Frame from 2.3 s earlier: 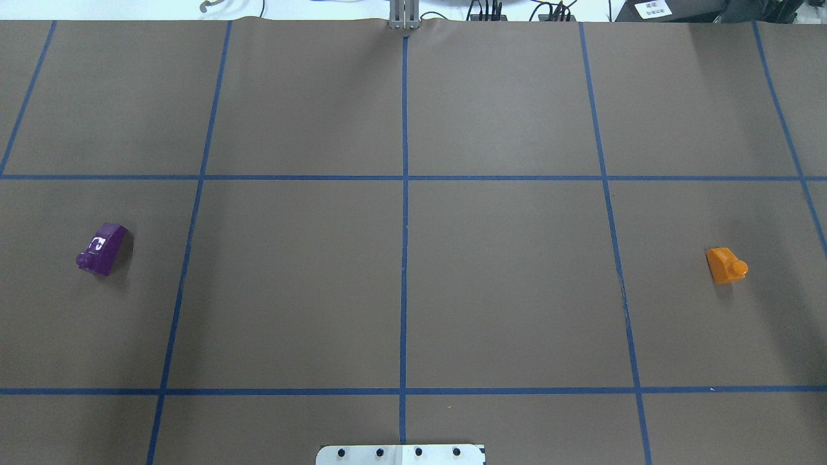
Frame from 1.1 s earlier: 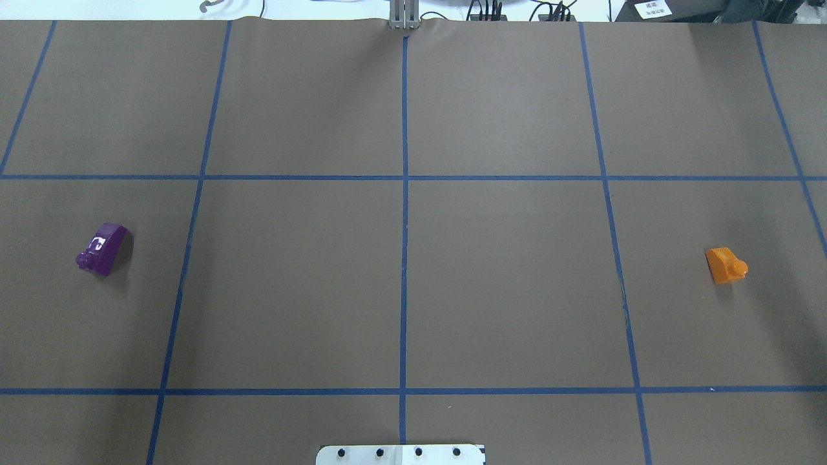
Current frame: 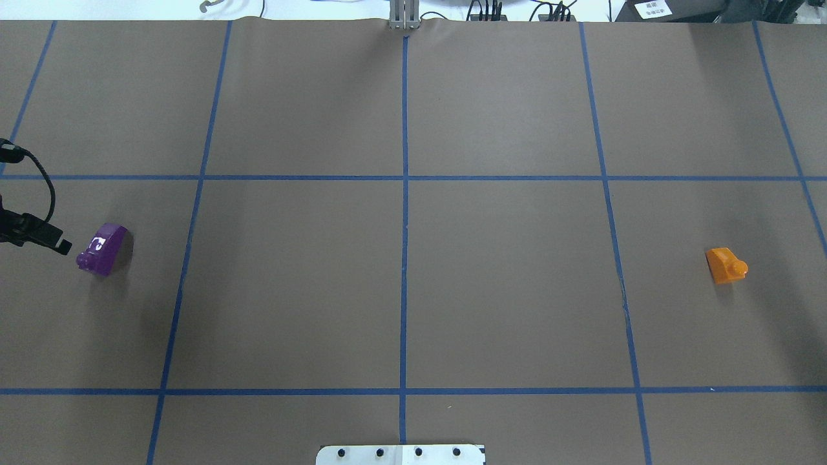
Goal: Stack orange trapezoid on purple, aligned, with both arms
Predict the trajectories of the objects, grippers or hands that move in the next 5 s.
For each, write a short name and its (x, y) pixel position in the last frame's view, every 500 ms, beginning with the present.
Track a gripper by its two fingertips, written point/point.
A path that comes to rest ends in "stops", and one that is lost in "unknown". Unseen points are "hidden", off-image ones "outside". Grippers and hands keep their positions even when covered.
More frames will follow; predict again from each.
purple trapezoid block: (102, 248) (104, 248) (106, 249) (106, 236) (134, 216) (216, 217) (333, 234) (376, 238) (402, 240) (406, 244) (407, 245)
robot's left gripper: (22, 241)/(63, 249) (53, 256)/(94, 265) (80, 260)/(114, 269) (101, 255)/(116, 259) (117, 224)/(134, 224) (210, 224)/(228, 224) (325, 244)/(344, 245) (383, 246)/(401, 246) (394, 250)/(411, 249) (398, 257)/(415, 256) (398, 259)/(415, 258)

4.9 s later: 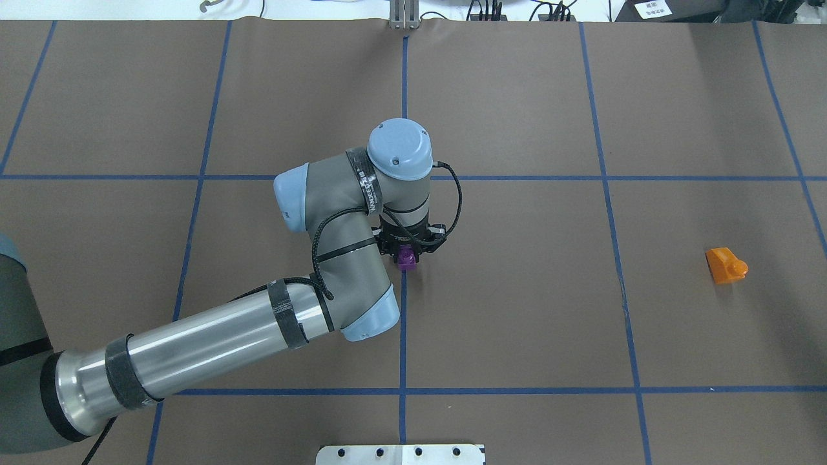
orange trapezoid block: (726, 266) (726, 266) (726, 266) (726, 266) (726, 266) (726, 266) (726, 266) (726, 266) (726, 266) (727, 266) (712, 256)
robot's left gripper: (398, 259)/(415, 258) (398, 259)/(416, 259) (388, 257)/(427, 256) (391, 236)/(440, 233) (355, 215)/(410, 208) (345, 211)/(401, 204) stops
robot's right gripper: outside outside outside outside (796, 228)/outside (748, 251)/(794, 247) (738, 262)/(783, 260) (725, 270)/(770, 267) (717, 279)/(762, 274) (707, 273)/(745, 268) (712, 270)/(728, 267)

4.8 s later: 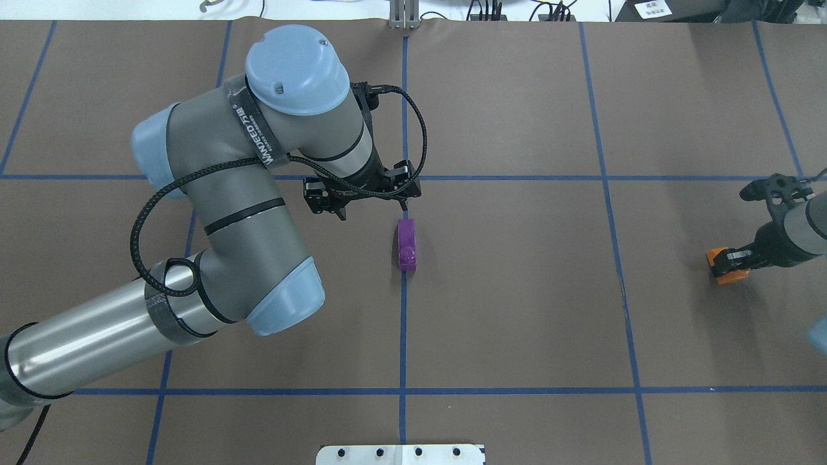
orange trapezoid block: (728, 266) (688, 240) (634, 214) (528, 211) (456, 234) (420, 237) (403, 236) (407, 245) stops
robot's left gripper: (346, 214)/(402, 206) (338, 215)/(394, 207) (271, 233)/(327, 230) (200, 244)/(256, 248) (161, 246)/(215, 256) stops
robot's right gripper: (711, 272)/(734, 269) (698, 259)/(714, 257) (621, 219)/(638, 220) (517, 211)/(535, 213) (438, 242)/(457, 243) (394, 238)/(413, 240) (393, 240)/(412, 241) (398, 249)/(417, 250) stops

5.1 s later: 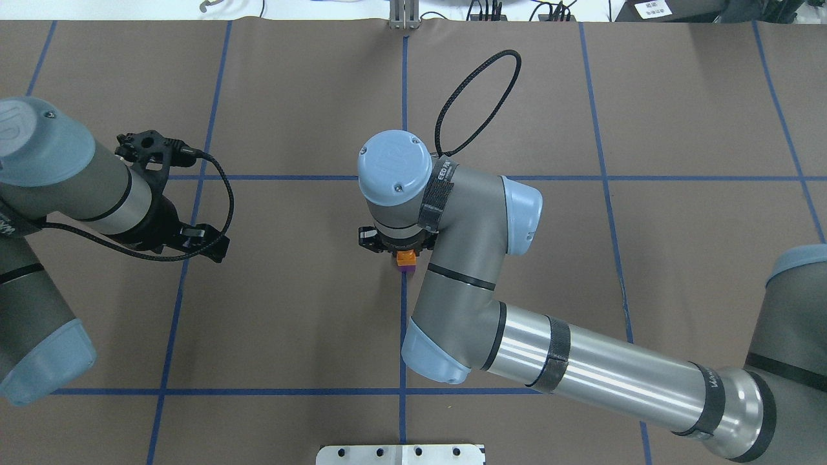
robot's left gripper: (165, 248)/(219, 256) (167, 246)/(222, 255) (168, 246)/(223, 254) (169, 246)/(223, 254) (169, 246)/(224, 254) (171, 245)/(226, 253) (172, 245)/(227, 252) (173, 244)/(228, 251) (162, 244)/(218, 252) (94, 227)/(148, 240) outside/(19, 216)
robot's right gripper: (396, 252)/(415, 251) (396, 252)/(415, 250) (397, 252)/(416, 251) (397, 253)/(416, 251) (398, 255)/(416, 254) (398, 255)/(416, 254) (393, 259)/(419, 257) (378, 253)/(428, 249) (461, 224)/(514, 226) (604, 191)/(657, 193) (764, 182)/(816, 178)

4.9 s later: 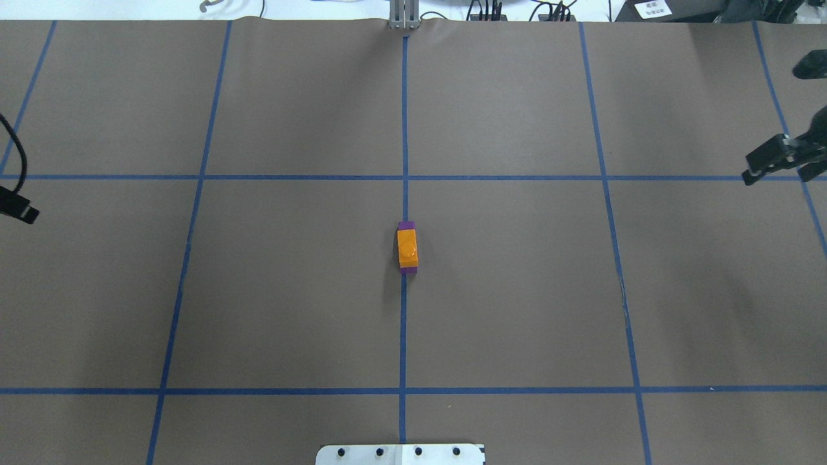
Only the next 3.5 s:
robot's left gripper: outside/(34, 218) outside outside outside outside outside outside outside
robot's right gripper: (745, 182)/(798, 178) outside outside stops

